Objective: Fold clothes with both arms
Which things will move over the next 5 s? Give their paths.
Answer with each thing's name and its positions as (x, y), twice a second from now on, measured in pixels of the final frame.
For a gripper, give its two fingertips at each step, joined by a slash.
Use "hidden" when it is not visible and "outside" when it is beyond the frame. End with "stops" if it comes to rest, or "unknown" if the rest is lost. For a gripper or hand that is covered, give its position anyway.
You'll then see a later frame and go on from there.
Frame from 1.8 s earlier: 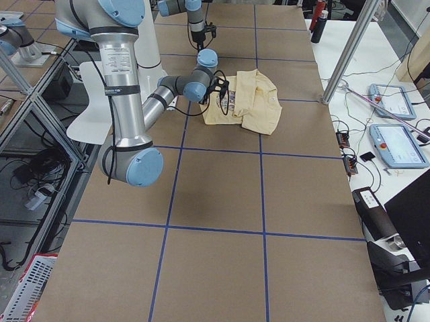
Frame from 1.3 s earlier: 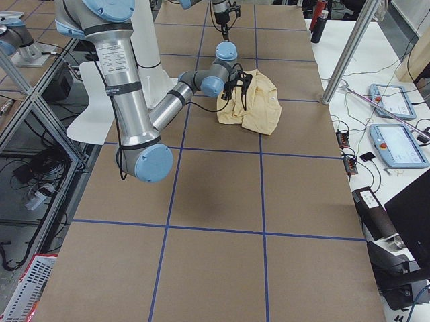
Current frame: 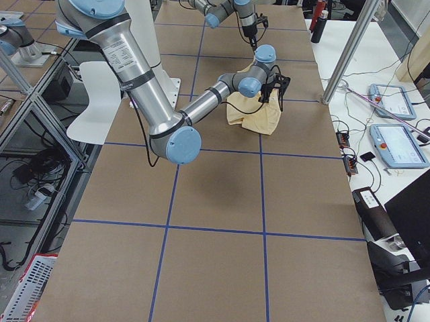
robot's left gripper: (256, 56)/(256, 56) (264, 62)/(264, 62) (267, 68)/(267, 68) (267, 69)/(267, 69) (266, 72)/(266, 72) (263, 74)/(263, 74) (265, 70)/(266, 75) (268, 62)/(270, 69) (263, 52)/(265, 59) stops
robot's right gripper: (267, 102)/(266, 102) (270, 105)/(270, 105) (273, 113)/(273, 113) (274, 118)/(274, 119) (275, 118)/(275, 118) (273, 116)/(273, 116) (275, 113)/(272, 119) (274, 106)/(268, 119) (250, 105)/(244, 119) (236, 110)/(231, 123) (235, 114)/(230, 126)

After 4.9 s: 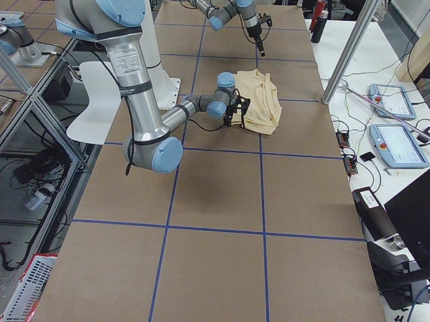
pale yellow T-shirt: (255, 101) (255, 101) (255, 101) (246, 100) (234, 99) (221, 98) (217, 98) stops
robot's left gripper: (261, 50)/(263, 57) (261, 50)/(263, 57) (261, 51)/(263, 57) (260, 50)/(262, 57) (260, 50)/(262, 57) (259, 50)/(261, 57) (259, 50)/(261, 57) (254, 56)/(255, 63) (240, 64)/(241, 69) (234, 68)/(235, 73) (231, 71)/(232, 75)
robot's right gripper: (235, 113)/(230, 126) (234, 115)/(229, 126) (231, 119)/(230, 120) (226, 114)/(226, 115) (206, 103)/(206, 104) (188, 92)/(188, 92) (184, 85)/(181, 91) (206, 80)/(199, 93) (228, 79)/(221, 92) (236, 79)/(229, 93) (237, 79)/(231, 93)

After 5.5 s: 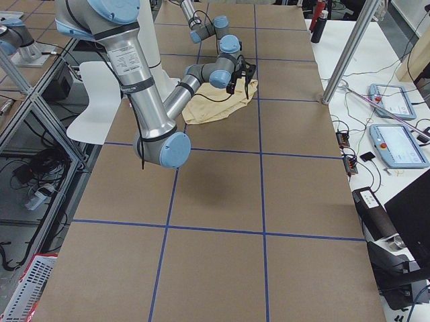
pale yellow T-shirt: (217, 98) (217, 98) (217, 98) (218, 98) (221, 97) (226, 96) (234, 94) (240, 93) (243, 93) stops
robot's left gripper: (230, 72)/(230, 76) (230, 73)/(230, 77) (230, 75)/(230, 76) (230, 75)/(230, 75) (234, 76)/(234, 76) (247, 76)/(247, 76) (261, 77)/(261, 77) (269, 78)/(269, 78) (272, 76)/(272, 76) (275, 68)/(276, 72) (269, 56)/(270, 60)
robot's right gripper: (239, 79)/(233, 93) (240, 79)/(233, 93) (240, 80)/(234, 94) (241, 80)/(234, 94) (242, 81)/(235, 95) (244, 83)/(237, 97) (244, 86)/(237, 100) (245, 90)/(238, 103) (245, 91)/(238, 104) (246, 94)/(241, 108) (245, 94)/(243, 107)

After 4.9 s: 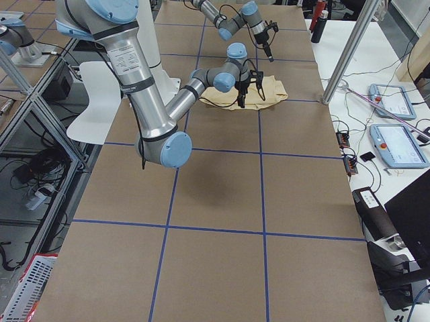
robot's left gripper: (271, 58)/(272, 63) (264, 48)/(264, 53) (263, 46)/(262, 51) stops
robot's right gripper: (246, 94)/(243, 108) (245, 91)/(245, 102) (241, 93)/(242, 103) (238, 97)/(239, 106) (238, 96)/(240, 105) (237, 98)/(239, 107) (236, 100)/(238, 108) (237, 102)/(239, 110) (240, 106)/(243, 114) (242, 108)/(246, 116) (242, 98)/(245, 107)

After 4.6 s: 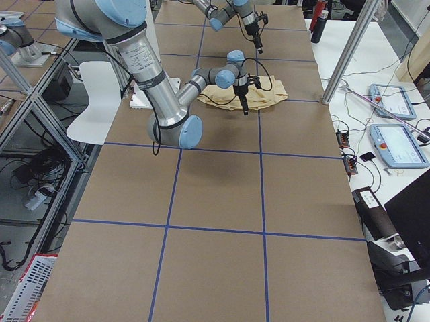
robot's right gripper: (243, 106)/(246, 115) (240, 95)/(243, 104) (234, 91)/(237, 100) (235, 94)/(238, 102) (238, 95)/(240, 101) (238, 96)/(240, 102) (238, 99)/(241, 104) (241, 100)/(243, 104) stops

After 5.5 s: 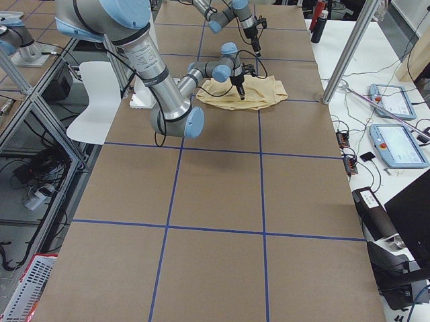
robot's right gripper: (243, 99)/(243, 100) (243, 101)/(243, 101) (243, 104)/(243, 104) (243, 106)/(243, 106) (244, 107)/(244, 107) (244, 103)/(246, 108) (251, 93)/(255, 102) (263, 87)/(265, 97) (267, 95)/(267, 101) (267, 96)/(268, 101) (267, 99)/(267, 101)

